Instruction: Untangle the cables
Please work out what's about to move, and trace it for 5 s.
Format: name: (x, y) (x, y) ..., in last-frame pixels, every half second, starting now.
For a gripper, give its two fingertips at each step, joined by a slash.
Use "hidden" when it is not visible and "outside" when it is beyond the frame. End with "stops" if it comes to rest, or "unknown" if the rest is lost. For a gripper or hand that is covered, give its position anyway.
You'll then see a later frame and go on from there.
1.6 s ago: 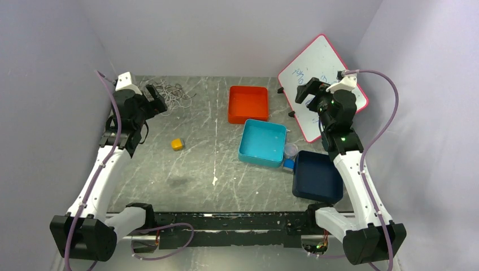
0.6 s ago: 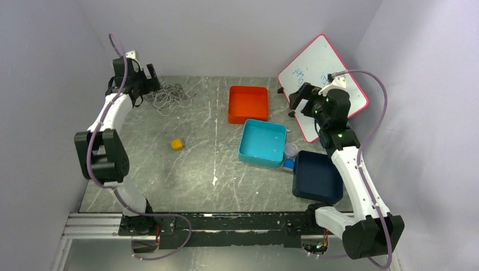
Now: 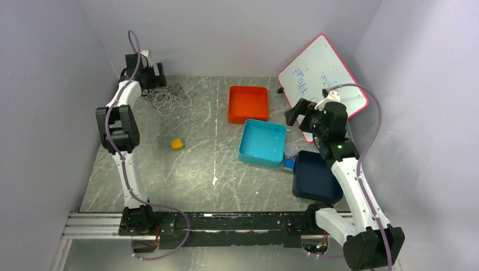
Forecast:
thin black cable: (163, 90) (165, 91) (169, 94) (182, 110) (196, 132) (193, 137) (187, 133) stops
white cable: (169, 100) (171, 101) (175, 104) (190, 120) (205, 147) (206, 155) stops
brown cable: (176, 93) (178, 93) (181, 95) (193, 111) (209, 136) (210, 145) stops
robot's left gripper: (150, 85)/(167, 83) (157, 96)/(173, 94) (170, 101)/(175, 101) (189, 117)/(189, 117) (197, 142)/(198, 142) (188, 135)/(197, 136) (167, 125)/(177, 123) (164, 134)/(172, 128) (169, 135)/(175, 130) (173, 133)/(173, 133) (167, 119)/(168, 119)
robot's right gripper: (286, 113)/(306, 117) (284, 114)/(303, 119) (284, 114)/(303, 119) (280, 118)/(298, 123) (278, 117)/(295, 122) (276, 117)/(293, 122) (276, 117)/(292, 123) (275, 118)/(291, 124) (275, 118)/(291, 124) (275, 117)/(291, 124) (279, 113)/(296, 119)

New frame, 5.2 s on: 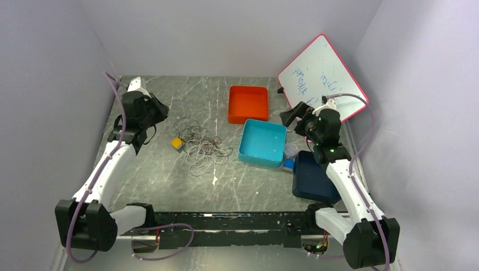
thin black cable: (187, 133) (187, 133) (187, 133) (187, 133) (187, 133) (187, 133) (187, 133) (182, 127) (180, 119) (183, 113) (182, 109)
robot's left gripper: (165, 108)/(167, 107) (157, 91)/(163, 89) (160, 141)/(169, 132) (166, 153)/(172, 141) (166, 152)/(171, 140) (166, 145)/(170, 135) (168, 138)/(170, 134) (164, 129)/(164, 129) (159, 97)/(159, 97) (177, 85)/(177, 85) (177, 85)/(177, 85)
robot's right gripper: (282, 114)/(298, 121) (279, 113)/(295, 120) (278, 116)/(293, 123) (277, 117)/(291, 124) (277, 118)/(291, 126) (276, 119)/(290, 127) (276, 120)/(290, 128) (275, 120)/(290, 128) (272, 116)/(287, 120) (233, 116)/(248, 107) (184, 125)/(196, 112)

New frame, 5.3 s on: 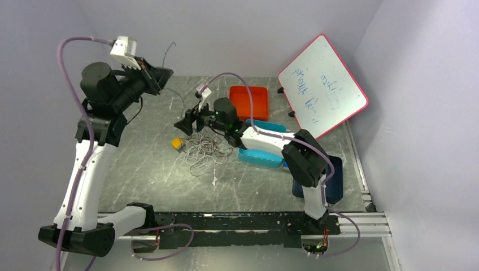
thin black cable: (180, 103) (171, 78) (166, 77) (161, 77) (158, 80) (158, 84) (159, 95) (157, 104) (151, 100) (172, 131) (178, 152)
robot's left gripper: (172, 71)/(172, 71) (161, 21)/(161, 21) outside outside outside (118, 13)/(118, 13) (131, 47)/(131, 47) (129, 65)/(129, 65) (104, 47)/(104, 47) (122, 83)/(134, 71) (131, 91)/(145, 83)
robot's right gripper: (174, 125)/(184, 115) (174, 124)/(179, 118) (189, 148)/(193, 143) (188, 141)/(196, 130) (177, 134)/(183, 123) (179, 123)/(179, 123) (177, 91)/(177, 91) (178, 99)/(178, 99) (192, 130)/(192, 130) (191, 138)/(191, 138) (198, 130)/(198, 130)

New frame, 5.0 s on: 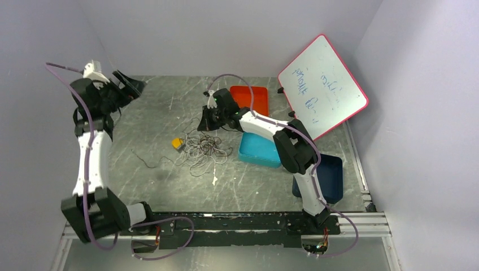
thin black cable: (178, 152) (180, 154) (181, 156) (182, 156) (185, 152) (194, 144) (194, 130) (187, 104) (183, 89) (181, 88) (188, 90)
robot's left gripper: (132, 92)/(146, 83) (166, 122)/(179, 118) (188, 122)/(201, 125) (189, 127)/(202, 133) (197, 128)/(198, 129) (194, 120)/(194, 120) (191, 98)/(191, 98) (182, 67)/(182, 67) (172, 40)/(172, 40) (172, 43)/(172, 44) (180, 46)/(180, 46)
robot's right gripper: (198, 130)/(198, 130) (198, 121)/(198, 121) (197, 121)/(197, 121) (196, 122)/(196, 122) (196, 122)/(196, 122) (200, 124)/(201, 124) (196, 123)/(199, 123) (196, 135)/(199, 134) (201, 143)/(205, 142) (209, 110)/(217, 108) (246, 101)/(257, 101)

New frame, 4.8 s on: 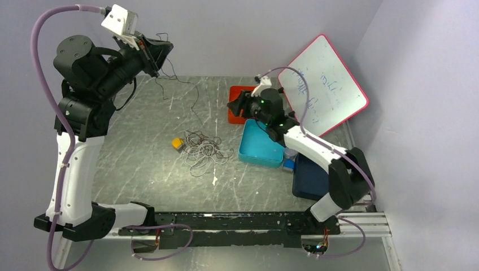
thin black cable: (182, 87) (194, 94) (220, 89) (253, 104) (273, 119) (265, 135) (266, 142) (264, 145) (263, 146) (261, 144) (260, 143)
robot's left gripper: (173, 44)/(173, 44) (193, 56)/(193, 57) (227, 62)/(227, 62) (258, 69)/(259, 70) (277, 95)/(277, 95) (273, 118)/(273, 118) (272, 130)/(272, 130) (267, 139)/(269, 141) (262, 137)/(268, 141) (240, 124)/(247, 127) (218, 121)/(226, 123)
robot's right gripper: (228, 104)/(238, 103) (259, 106)/(272, 106) (271, 104)/(285, 105) (287, 103)/(301, 105) (291, 105)/(305, 109) (289, 106)/(303, 110) (285, 108)/(300, 111) (282, 109)/(297, 113) (281, 109)/(296, 113) (270, 119)/(283, 121) (263, 132)/(265, 132)

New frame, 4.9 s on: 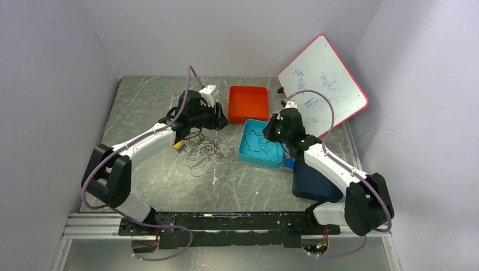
robot's left gripper: (222, 120)/(229, 123) (207, 124)/(216, 125) (200, 125)/(210, 125) (188, 131)/(200, 131) (189, 133)/(199, 134) (190, 136)/(199, 136) (192, 138)/(196, 138) (192, 125)/(193, 125) (192, 120)/(192, 120) (191, 125)/(191, 125) (193, 125)/(193, 125)
robot's right gripper: (263, 131)/(265, 131) (263, 139)/(264, 139) (260, 132)/(262, 132) (253, 127)/(257, 126) (252, 130)/(256, 129) (252, 130)/(256, 130) (252, 131)/(255, 130) (252, 129)/(256, 128) (239, 127)/(245, 125) (206, 127)/(215, 123) (193, 133)/(201, 131)

